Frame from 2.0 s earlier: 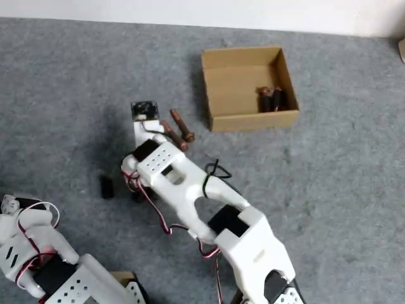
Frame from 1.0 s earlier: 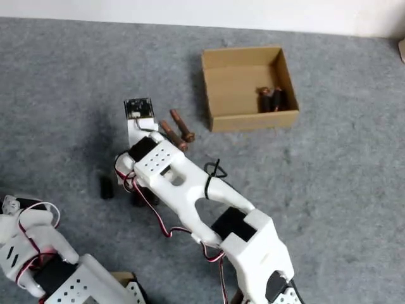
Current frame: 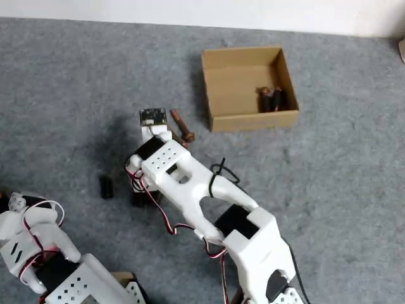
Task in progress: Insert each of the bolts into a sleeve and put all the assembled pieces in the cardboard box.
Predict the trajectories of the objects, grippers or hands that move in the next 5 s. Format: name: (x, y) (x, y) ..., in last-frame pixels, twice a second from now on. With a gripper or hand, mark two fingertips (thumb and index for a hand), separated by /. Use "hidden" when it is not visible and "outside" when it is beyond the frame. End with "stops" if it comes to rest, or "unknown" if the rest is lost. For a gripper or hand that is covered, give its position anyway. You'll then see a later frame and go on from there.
copper bolt: (4, 200) (4, 200) (44, 182) (84, 165) (114, 135) (147, 132) (182, 153) (191, 159) (192, 161) (195, 166) (201, 176)
black sleeve: (153, 196) hidden hidden hidden (198, 158) (201, 174) (201, 181) stops
left gripper: (0, 194)/(8, 195) (0, 193)/(8, 194) (39, 174)/(47, 174) (78, 155)/(87, 155) (106, 122)/(118, 122) (138, 120)/(149, 117) (172, 140)/(185, 137) (182, 144)/(194, 141) (184, 148)/(196, 146) (189, 155)/(201, 154) (192, 161)/(212, 166)
right gripper: (145, 200)/(161, 198) (143, 199)/(156, 196) (160, 181)/(173, 178) (177, 164)/(190, 160) (187, 162)/(203, 154) (192, 177)/(207, 167) (193, 184)/(207, 173) stops

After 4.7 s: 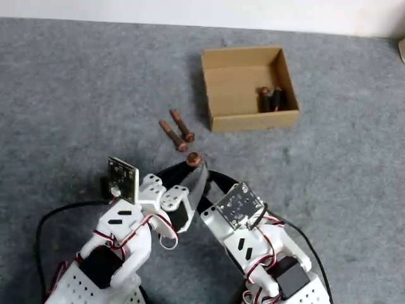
copper bolt: (199, 172) (202, 180) (205, 180) (212, 165) (244, 95) (252, 88) (252, 101) (213, 101) stops
black sleeve: (202, 181) (202, 182) (204, 178) (211, 164) (243, 94) (251, 86) (252, 100) (214, 101) stops
left gripper: (193, 161)/(205, 161) (188, 159)/(222, 172) (171, 150)/(203, 161) (151, 137)/(157, 136) (139, 129)/(145, 128) (137, 128)/(142, 127) (137, 128)/(142, 127) (137, 128)/(142, 127) (131, 133)/(137, 132) (131, 140)/(136, 139) (130, 147)/(136, 146)
right gripper: (194, 183)/(208, 172) (193, 183)/(208, 172) (194, 179)/(209, 168) (201, 164)/(216, 155) (232, 96)/(249, 89) (246, 83)/(264, 80) (249, 96)/(272, 95) (258, 77)/(295, 73) (240, 30)/(327, 22) (244, 84)/(324, 74) (249, 139)/(322, 125)
hand on the right: outside outside outside outside outside (291, 302)/(321, 293) (308, 302)/(345, 296) outside outside outside outside

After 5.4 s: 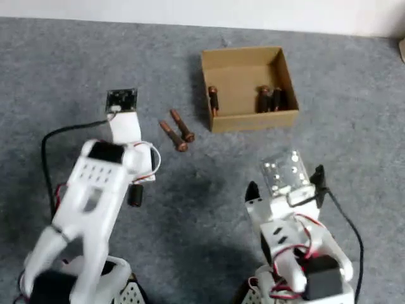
copper bolt: (174, 136) (174, 136) (174, 136) (174, 136) hidden (174, 136) (174, 136) (171, 141) (166, 146) (166, 132) (113, 108)
left gripper: (130, 152)/(136, 152) (128, 156)/(135, 156) (131, 145)/(138, 147) (139, 151)/(142, 163) (152, 151)/(151, 173) (166, 134)/(161, 157) (170, 129)/(165, 154) (169, 134)/(165, 154) (167, 141)/(164, 153) (166, 127)/(164, 136) (108, 103)/(116, 107)
right gripper: (252, 182)/(320, 166) (247, 189)/(309, 172) (244, 191)/(301, 175) (246, 187)/(303, 174) (247, 184)/(305, 173) (247, 184)/(304, 172) (247, 182)/(304, 171) (247, 182)/(304, 171) (247, 182)/(304, 171) (247, 182)/(304, 171) (238, 188)/(294, 173)

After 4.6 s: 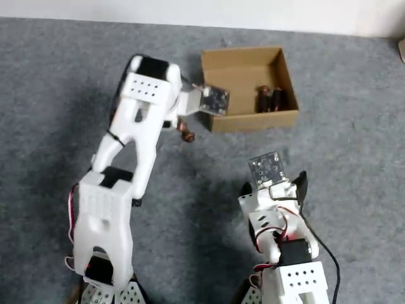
copper bolt: (166, 123) (99, 108) hidden hidden hidden hidden hidden hidden hidden hidden hidden
left gripper: (166, 118)/(165, 127) (94, 103)/(103, 106) (57, 153)/(68, 153) (51, 176)/(61, 176) (44, 182)/(54, 181) (36, 186)/(46, 184) stops
right gripper: (247, 182)/(304, 171) (234, 190)/(290, 173) (195, 190)/(249, 162) (152, 191)/(197, 173) (130, 196)/(165, 189) (124, 200)/(152, 195) (126, 197)/(152, 194) (125, 199)/(148, 195) (123, 200)/(143, 197) stops

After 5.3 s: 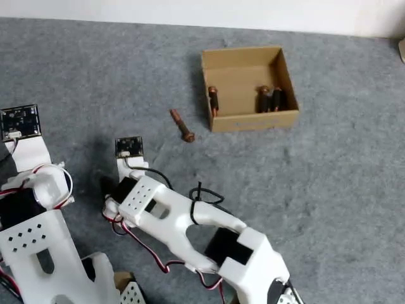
copper bolt: hidden hidden hidden (103, 127) (142, 135) (145, 140) (157, 155) (169, 162) (172, 155) (162, 143) (163, 147)
black sleeve: hidden hidden hidden (194, 166) (186, 175) (178, 177) stops
left gripper: (36, 186)/(46, 184) (39, 176)/(49, 173) (53, 153)/(63, 148) (95, 124)/(105, 117) (134, 131)/(144, 125) (137, 135)/(149, 130) (149, 149)/(162, 146) (162, 154)/(174, 152) (165, 145)/(177, 145) (154, 131)/(166, 129) (155, 136)/(167, 135)
right gripper: (126, 201)/(140, 199) (147, 183)/(161, 179) (170, 168)/(185, 161) (184, 167)/(199, 159) (176, 171)/(189, 165) (167, 173)/(180, 166) stops

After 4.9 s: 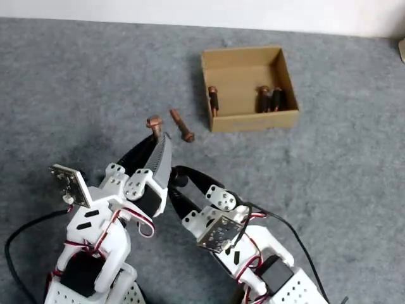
copper bolt: (163, 146) (164, 154) (159, 161) (172, 179) (182, 175) (190, 172) (193, 171) (207, 165) (226, 134) (247, 105) (258, 95)
black sleeve: (178, 177) (178, 179) (179, 179) (183, 175) (186, 173) (189, 172) (192, 170) (206, 163) (225, 131) (238, 108) hidden
left gripper: (154, 134)/(166, 133) (156, 143)/(169, 143) (149, 154)/(161, 150) (164, 168)/(179, 165) (159, 169)/(196, 171) (152, 169)/(207, 173) (131, 165)/(182, 163) (95, 156)/(110, 154) (89, 152)/(96, 152) stops
right gripper: (168, 175)/(180, 167) (168, 179)/(179, 170) (167, 178)/(180, 168) (173, 174)/(185, 165) (175, 171)/(188, 161) (177, 169)/(190, 158) (180, 168)/(194, 157) (196, 160)/(211, 151) (216, 129)/(232, 121) (238, 100)/(254, 95) (251, 91)/(266, 88)

